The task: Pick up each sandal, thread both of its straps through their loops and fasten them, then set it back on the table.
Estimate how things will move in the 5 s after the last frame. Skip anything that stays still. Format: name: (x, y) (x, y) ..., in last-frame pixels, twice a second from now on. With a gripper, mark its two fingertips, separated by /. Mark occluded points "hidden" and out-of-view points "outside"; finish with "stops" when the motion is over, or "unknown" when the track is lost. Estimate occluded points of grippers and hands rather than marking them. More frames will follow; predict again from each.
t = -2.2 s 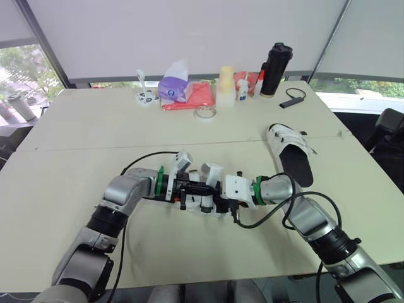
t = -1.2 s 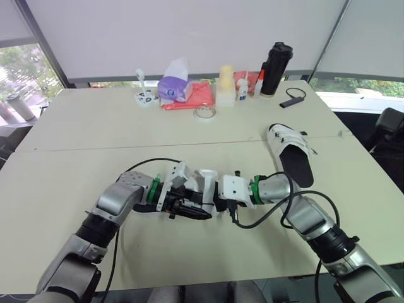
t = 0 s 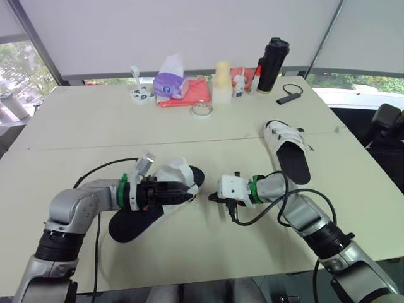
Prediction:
white sandal with black insole: (157, 202) (164, 203) (185, 220) (187, 225) (185, 226) (181, 227) (177, 225) (174, 225) (171, 222) stops
left gripper: (191, 188)/(193, 196) (201, 198)/(201, 206) (218, 225)/(215, 235) (222, 231)/(217, 242) (220, 232)/(216, 244) (210, 226)/(209, 238) (201, 222)/(200, 231) (197, 220)/(195, 224) (193, 218)/(192, 223) (192, 211)/(191, 215) (192, 204)/(192, 206)
right gripper: (208, 197)/(208, 199) (227, 182)/(227, 184) (229, 189)/(230, 191) (226, 204)/(226, 206) (219, 214)/(219, 216) (214, 217)/(214, 219) (212, 218)/(212, 221) (210, 219)/(210, 222) stops

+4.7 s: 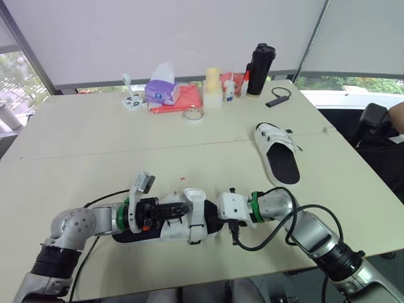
white sandal with black insole: (169, 221) (169, 220) (170, 221) (170, 221) (170, 221) (171, 221) (175, 217) (178, 213) stops
left gripper: (191, 207)/(191, 210) (193, 201)/(193, 204) (181, 191)/(181, 193) (172, 183)/(172, 185) (184, 227)/(183, 229) (187, 244)/(192, 258) (194, 239)/(203, 260) (199, 235)/(209, 255) (207, 237)/(216, 255) (209, 250)/(211, 257) (197, 273)/(197, 276)

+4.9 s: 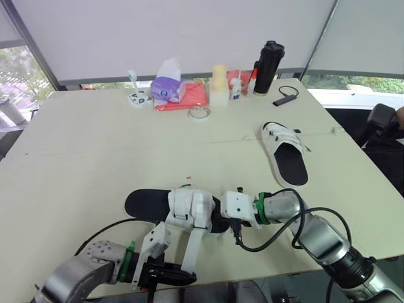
left gripper: (196, 276)/(196, 279) (201, 260)/(201, 263) (210, 232)/(210, 235) (215, 199)/(218, 204) (207, 177)/(218, 185) (204, 140)/(220, 146) (194, 155)/(205, 171) (205, 162)/(213, 180) (206, 172)/(211, 182) (208, 176)/(210, 181) (209, 173)/(210, 176)

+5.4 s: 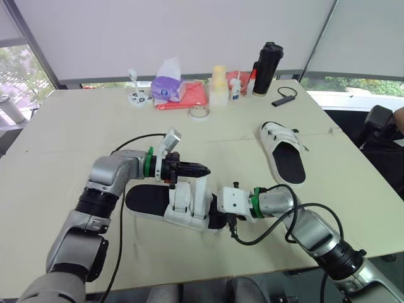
white sandal with black insole: (176, 207) (176, 207) (176, 207) (176, 207) (176, 207) (176, 207) (176, 207) (176, 207) (177, 202) (177, 185) (164, 167)
left gripper: (210, 170)/(210, 172) (207, 179)/(207, 181) (203, 188)/(203, 191) (193, 177)/(198, 181) (176, 159)/(189, 166) (171, 162)/(177, 183) (177, 169)/(175, 194) (194, 182)/(189, 198) (198, 190)/(196, 196) (192, 167)/(192, 173) (173, 144)/(173, 148)
right gripper: (209, 213)/(209, 215) (208, 213)/(208, 216) (208, 213)/(208, 216) (208, 213)/(208, 216) (208, 213)/(208, 216) (208, 213)/(208, 215) (208, 213)/(208, 215) (209, 212)/(209, 215) (213, 211)/(213, 213) (232, 205)/(232, 207) (232, 199)/(232, 201)

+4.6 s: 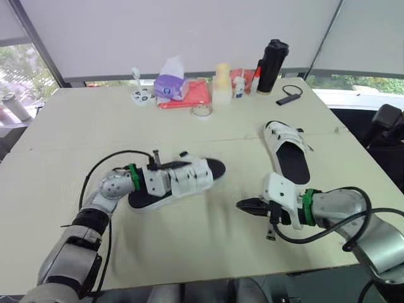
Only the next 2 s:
white sandal with black insole: (177, 182) (160, 163) (149, 153) stops
left gripper: (191, 163)/(191, 168) (168, 139)/(169, 143) (151, 125)/(156, 129) (142, 127)/(155, 132) (131, 131)/(151, 138)
right gripper: (236, 203)/(236, 206) (231, 197)/(231, 200) (229, 181)/(229, 184) (231, 157)/(232, 159) (233, 157)/(234, 159)

